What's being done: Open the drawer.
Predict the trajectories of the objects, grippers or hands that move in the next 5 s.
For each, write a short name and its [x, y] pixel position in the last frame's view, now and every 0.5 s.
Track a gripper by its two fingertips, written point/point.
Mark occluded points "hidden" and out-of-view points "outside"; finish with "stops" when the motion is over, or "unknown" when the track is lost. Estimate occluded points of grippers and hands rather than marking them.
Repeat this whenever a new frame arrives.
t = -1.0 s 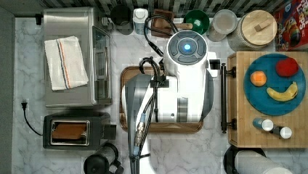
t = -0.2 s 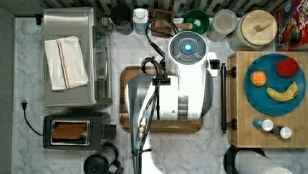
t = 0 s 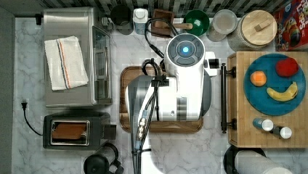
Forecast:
gripper: [193, 85]/[174, 71] [202, 88]/[179, 82] [229, 85]/[205, 83] [249, 83]/[225, 81] [247, 84]/[224, 81] [243, 86]/[220, 84] [236, 95]/[214, 93] [234, 97]/[213, 95] [231, 99]/[211, 97] [231, 94]/[211, 90] [230, 88]/[210, 86]

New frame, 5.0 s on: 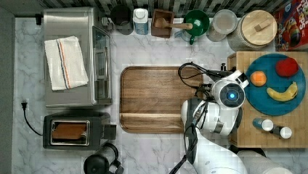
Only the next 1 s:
wooden drawer with black handle: [231, 99] [230, 99] [220, 99]
gripper: [230, 88]/[210, 86] [229, 89]/[209, 84] [209, 86]/[189, 82]

